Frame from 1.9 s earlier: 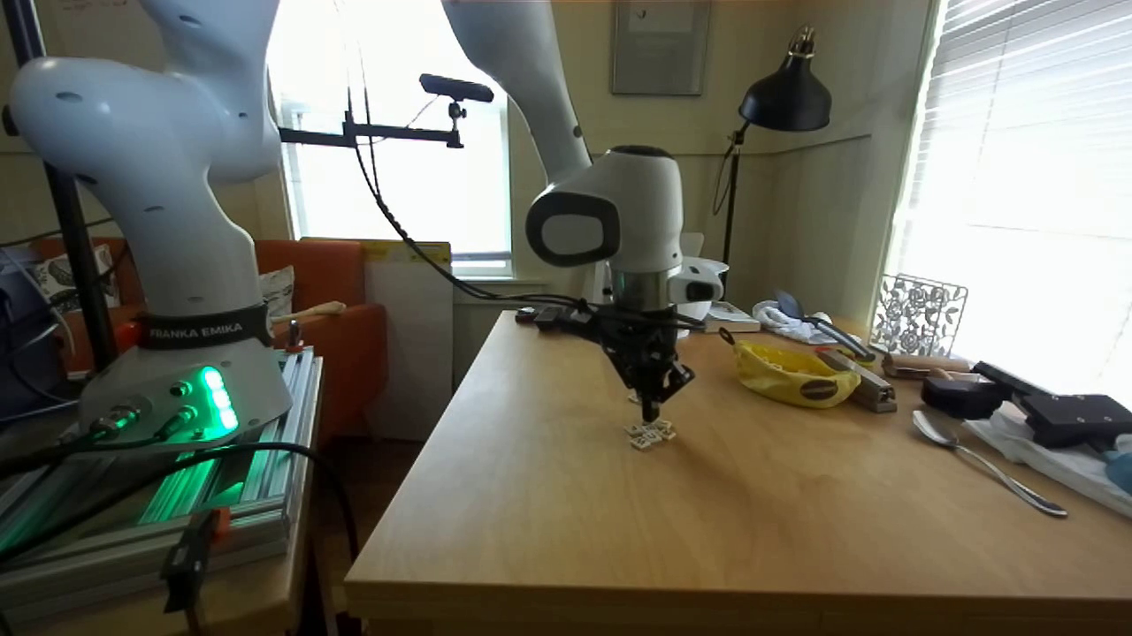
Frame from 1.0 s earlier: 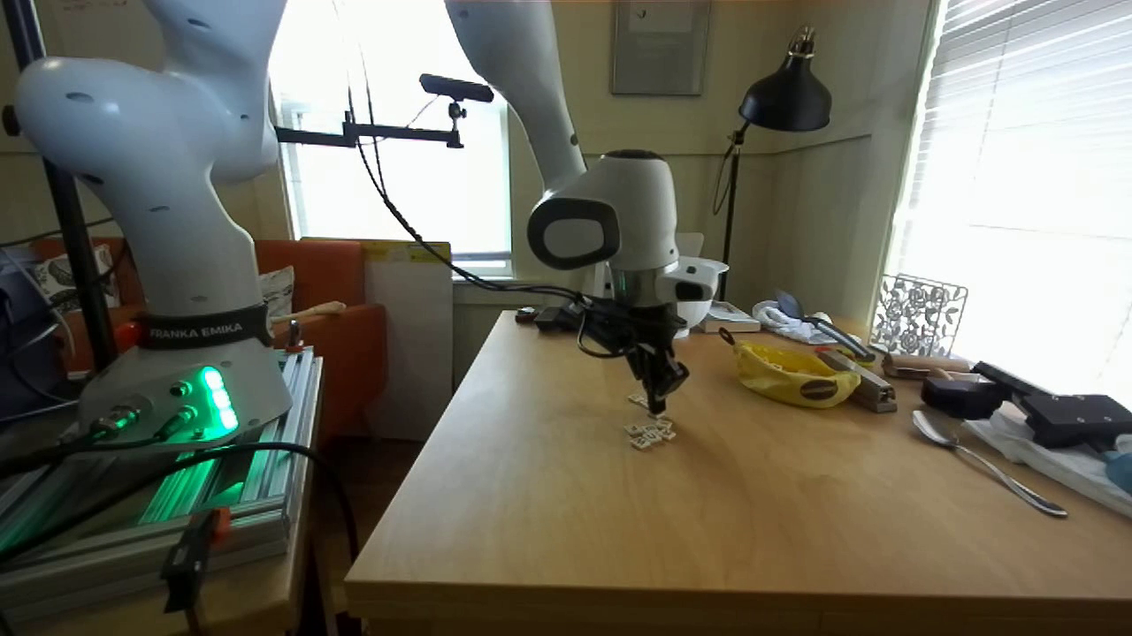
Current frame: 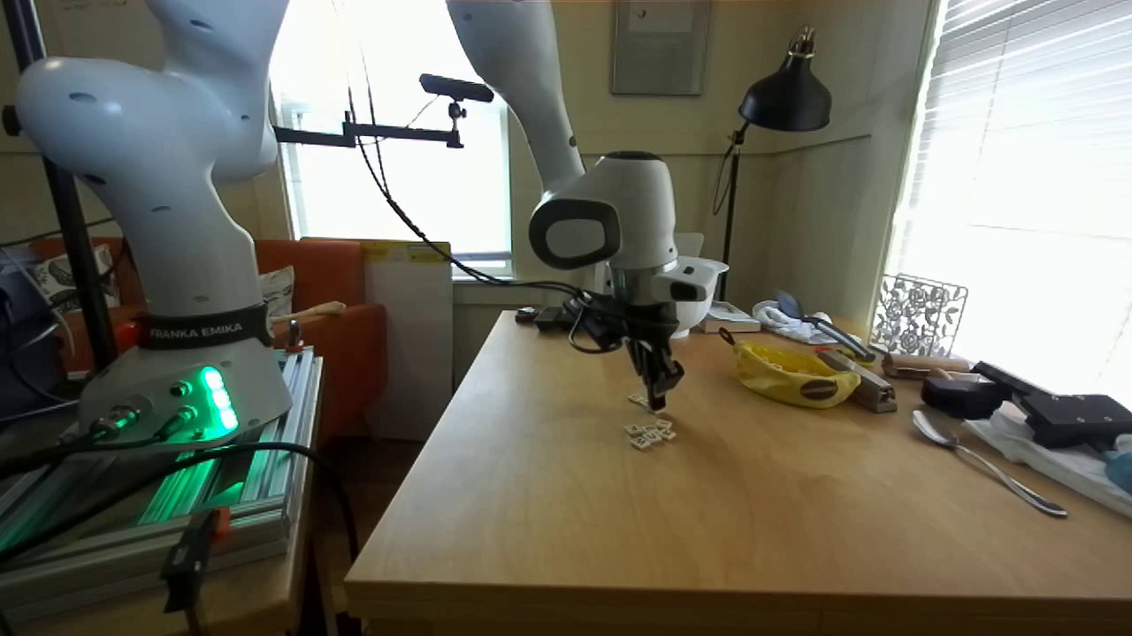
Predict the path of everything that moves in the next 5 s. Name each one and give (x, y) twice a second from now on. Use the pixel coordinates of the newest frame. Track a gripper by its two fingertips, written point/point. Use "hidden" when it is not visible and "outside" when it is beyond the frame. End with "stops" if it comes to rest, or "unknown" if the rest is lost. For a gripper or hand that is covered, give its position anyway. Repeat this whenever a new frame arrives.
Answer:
gripper: (658, 407)/(658, 406) (659, 404)/(659, 403) (659, 403)/(658, 403) (658, 403)/(658, 403) (657, 403)/(657, 403) (657, 403)/(656, 403) (659, 412)/(647, 403) (669, 414)/(639, 392) (668, 410)/(642, 390) (662, 391)/(653, 385) (652, 391)/(651, 391)

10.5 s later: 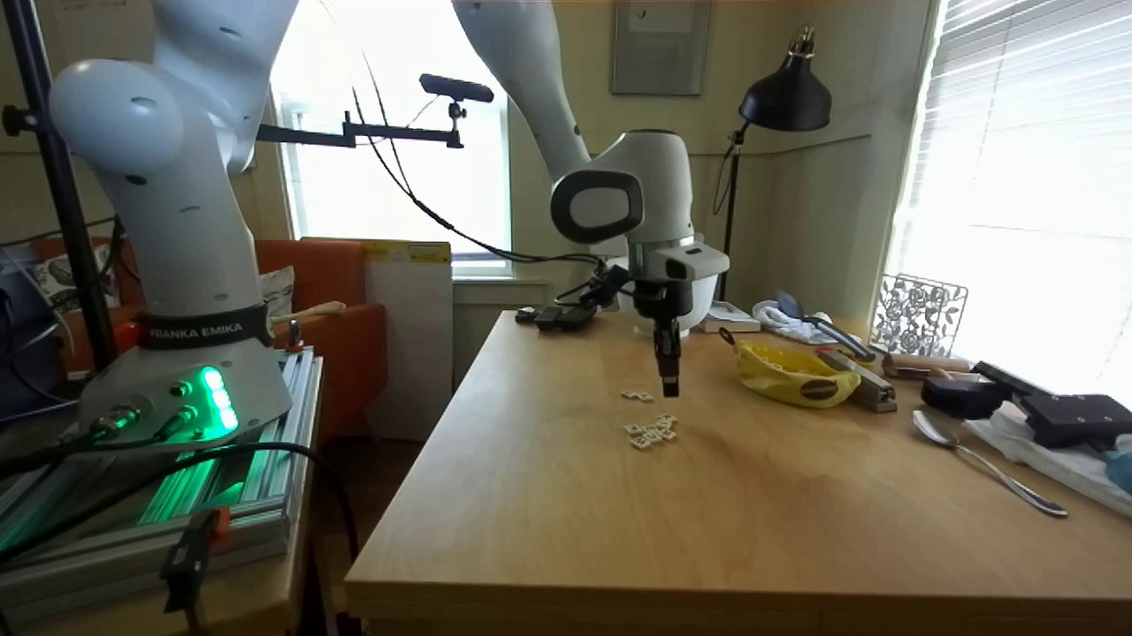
gripper: (672, 394)/(672, 394) (670, 406)/(670, 406) (668, 414)/(668, 414) (665, 409)/(665, 409) (660, 404)/(660, 404) (656, 401)/(656, 401) (650, 399)/(650, 399) (650, 397)/(650, 397) (656, 379)/(656, 379) (647, 385)/(646, 385) (639, 394)/(639, 394)

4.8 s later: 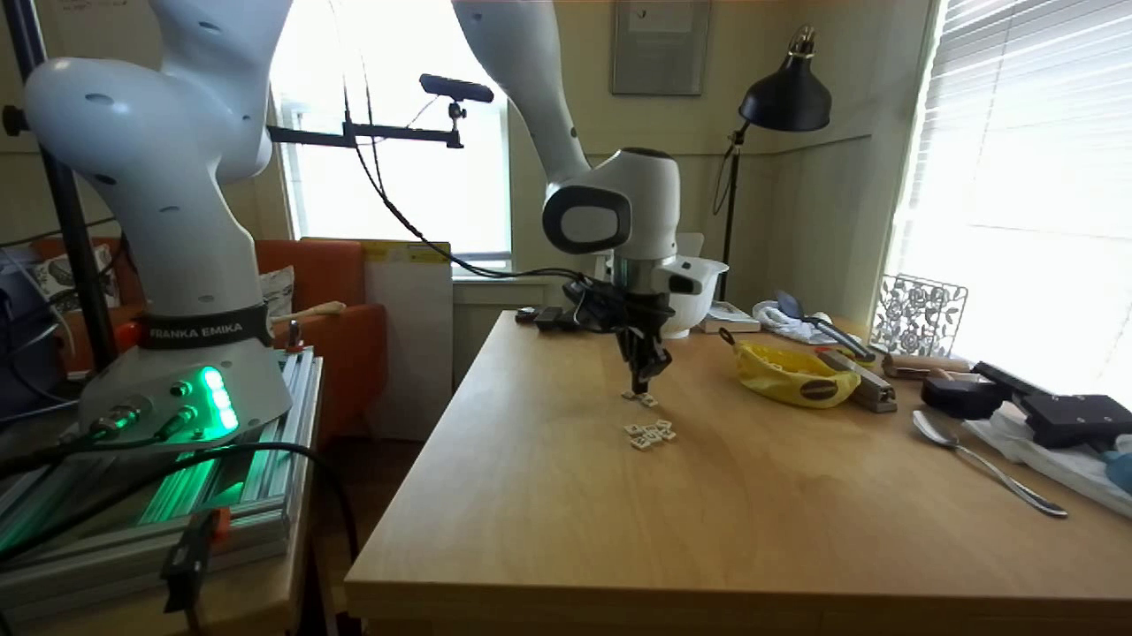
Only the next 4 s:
gripper: (641, 391)/(641, 391) (639, 394)/(639, 394) (637, 394)/(636, 394) (636, 395)/(635, 395) (636, 395)/(636, 395) (638, 390)/(638, 390) (654, 374)/(644, 367) (664, 358)/(634, 342) (666, 346)/(627, 329)

